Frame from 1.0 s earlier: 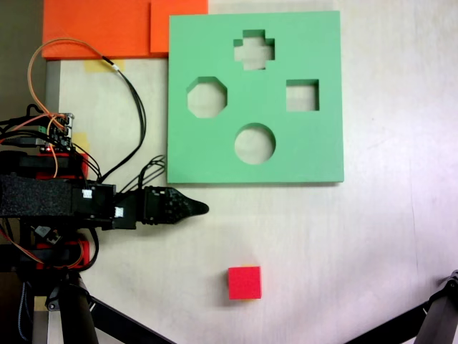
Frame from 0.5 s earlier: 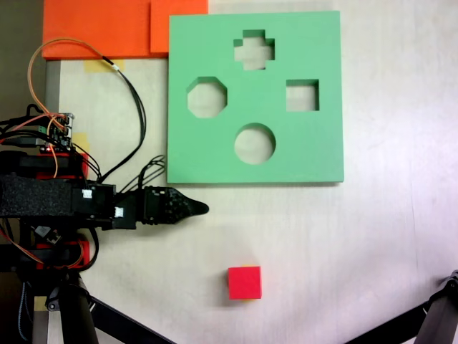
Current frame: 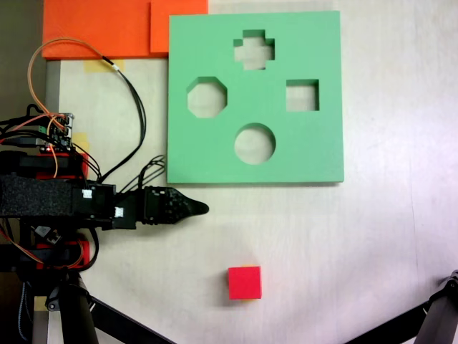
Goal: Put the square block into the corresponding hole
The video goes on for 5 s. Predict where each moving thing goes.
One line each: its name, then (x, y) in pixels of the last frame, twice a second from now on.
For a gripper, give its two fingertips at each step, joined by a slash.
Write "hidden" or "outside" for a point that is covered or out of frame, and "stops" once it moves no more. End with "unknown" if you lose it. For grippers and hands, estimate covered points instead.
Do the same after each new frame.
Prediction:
red square block: (245, 282) (245, 282) (245, 282) (245, 282) (245, 282) (245, 282) (245, 281) (245, 276) (245, 267) (245, 238) (265, 181)
gripper: (206, 210)/(179, 209) (206, 220)/(179, 212) (222, 237)/(200, 214) (228, 275)/(188, 227) (265, 304)/(214, 241) (264, 309)/(217, 249) (262, 307)/(223, 255) (244, 289)/(221, 258) (239, 282)/(219, 254) (247, 250)/(223, 223) (298, 139)/(265, 124)

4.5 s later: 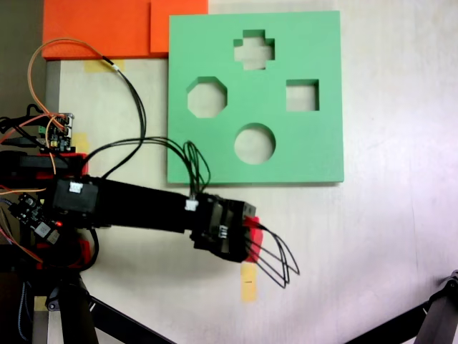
red square block: (245, 238) (265, 181) (284, 125) (299, 87) (300, 88) (302, 89) stops
gripper: (247, 250)/(223, 223) (298, 139)/(265, 124) (298, 117)/(264, 106) (314, 101)/(282, 92) (314, 101)/(282, 93) (315, 106)/(284, 97) (355, 108)/(283, 88) (309, 84)/(251, 83) (293, 231)/(248, 211) (229, 216)/(208, 213) (207, 212)/(180, 209)

